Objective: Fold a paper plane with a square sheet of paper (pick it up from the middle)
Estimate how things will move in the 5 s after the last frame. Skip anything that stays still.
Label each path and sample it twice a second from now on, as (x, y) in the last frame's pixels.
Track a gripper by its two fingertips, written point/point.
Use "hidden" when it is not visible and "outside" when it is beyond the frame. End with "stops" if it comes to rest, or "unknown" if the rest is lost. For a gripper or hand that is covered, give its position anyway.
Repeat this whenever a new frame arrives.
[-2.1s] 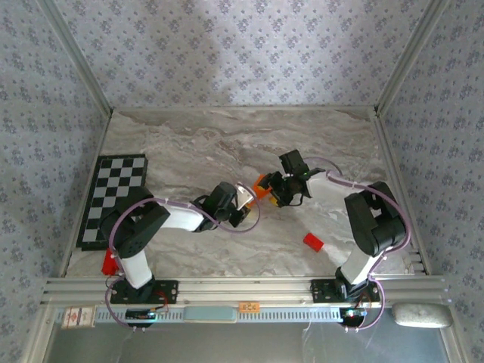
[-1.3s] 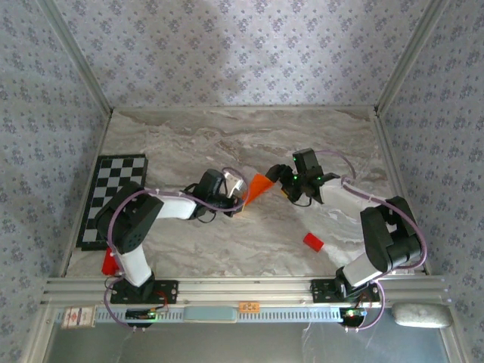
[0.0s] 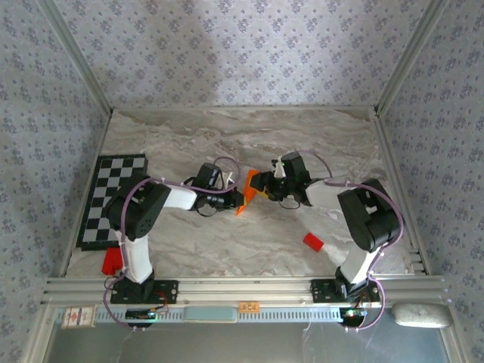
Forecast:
robot's left gripper: (246, 203)/(246, 203) (246, 203)/(246, 203) (245, 203)/(247, 202) (245, 203)/(246, 203) (245, 203)/(245, 203) (246, 203)/(246, 203) (245, 203)/(246, 203) (245, 203)/(246, 202) (242, 205)/(243, 204) (235, 206)/(237, 205) (248, 201)/(248, 201)
robot's right gripper: (249, 184)/(257, 190) (244, 187)/(251, 192) stops

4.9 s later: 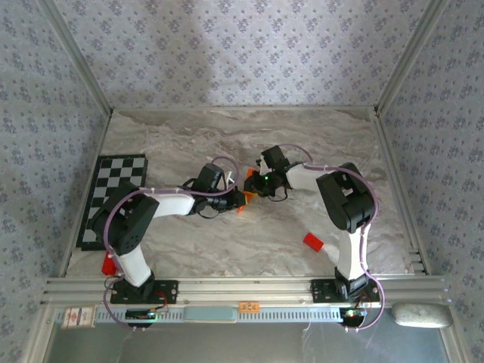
robot's left gripper: (246, 203)/(247, 202) (248, 201)/(248, 201) (246, 205)/(246, 205) (245, 205)/(245, 205) (244, 206)/(244, 206) (244, 206)/(244, 206) (244, 206)/(244, 206) (242, 209)/(242, 209) (236, 217)/(236, 217) (245, 207)/(245, 207) (243, 207)/(243, 207)

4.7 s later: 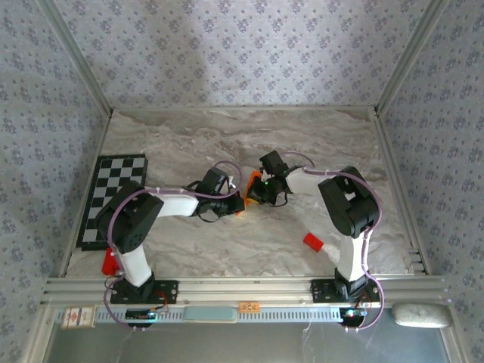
orange paper plane: (251, 189) (252, 188) (253, 188) (256, 187) (257, 187) (257, 187) (256, 188) (255, 189) (257, 190) (259, 188) (234, 178)
robot's left gripper: (245, 208)/(245, 208) (243, 207)/(243, 207) (243, 207)/(243, 207) (242, 207)/(242, 207) (243, 207)/(243, 207) (227, 190)/(237, 186) (183, 201)/(207, 192) (179, 203)/(204, 194) (179, 204)/(203, 195) (176, 204)/(200, 195) (177, 205)/(197, 191)
robot's right gripper: (249, 198)/(250, 199) (250, 198)/(251, 198) (259, 189)/(261, 190) (271, 177)/(273, 178) (284, 166)/(286, 168) (273, 176)/(284, 180) (248, 182)/(265, 186) (255, 188)/(267, 191) (261, 190)/(265, 191) (267, 184)/(268, 184) (242, 177)/(243, 177)

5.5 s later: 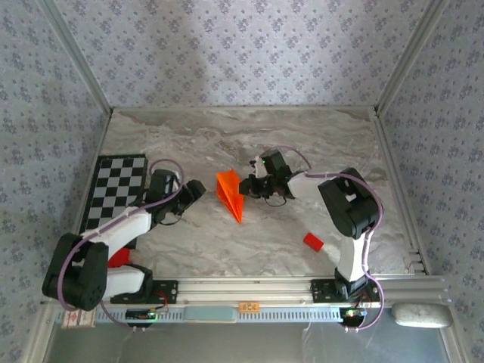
orange paper plane: (231, 193) (235, 194) (235, 194) (237, 194) (238, 193) (239, 192) (239, 193) (239, 193) (240, 191) (239, 192) (239, 185)
robot's left gripper: (191, 201)/(203, 189) (212, 199)/(221, 191) (224, 193)/(226, 191) (226, 191)/(226, 191) (219, 194)/(219, 194) (217, 193)/(223, 188) (228, 205)/(234, 201) (235, 202)/(240, 199) (238, 205)/(246, 202) (240, 204)/(244, 202) (238, 198)/(239, 197)
robot's right gripper: (238, 191)/(239, 192) (241, 193)/(244, 193) (242, 193)/(244, 194) (245, 193)/(246, 193) (250, 193)/(251, 193) (249, 193)/(250, 194) (249, 194)/(250, 194) (249, 194)/(250, 194) (248, 191)/(249, 191) (247, 192)/(248, 192) (252, 182)/(260, 185)

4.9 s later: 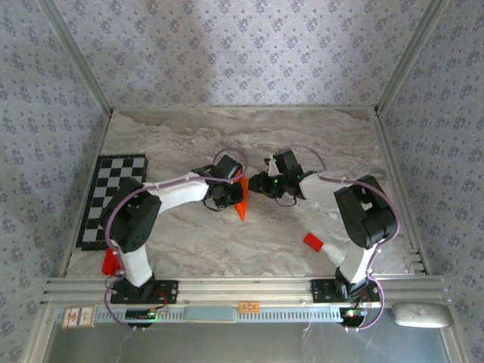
orange paper plane: (238, 189) (240, 171) (242, 165) (243, 165) (241, 164) (240, 161) (240, 156) (241, 151) (239, 149) (236, 149) (235, 149)
robot's left gripper: (238, 201)/(239, 200) (236, 177)/(237, 177) (237, 174)/(239, 174) (237, 177)/(241, 177) (238, 176)/(240, 176) (232, 171)/(237, 171) (231, 165)/(239, 165) (230, 160)/(239, 160) (231, 159)/(240, 158) (226, 148)/(239, 146) (164, 142)/(192, 135)
robot's right gripper: (249, 187)/(256, 190) (271, 165)/(286, 169) (282, 167)/(297, 171) (283, 167)/(297, 171) (283, 167)/(297, 171) (281, 166)/(299, 172) (280, 166)/(299, 172) (280, 166)/(299, 172) (280, 166)/(299, 172) (282, 166)/(302, 172) (306, 143)/(333, 148)

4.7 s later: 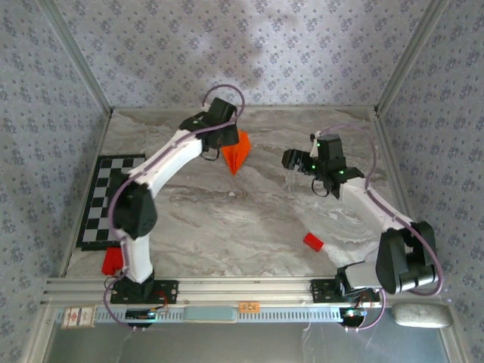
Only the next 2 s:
robot's left gripper: (212, 139)/(230, 136) (137, 162)/(165, 152) (117, 192)/(144, 182) (133, 181)/(160, 178) (139, 176)/(164, 174)
robot's right gripper: (287, 157)/(310, 162) (322, 143)/(350, 150) (334, 179)/(361, 185) (326, 174)/(353, 176) (322, 174)/(348, 174)

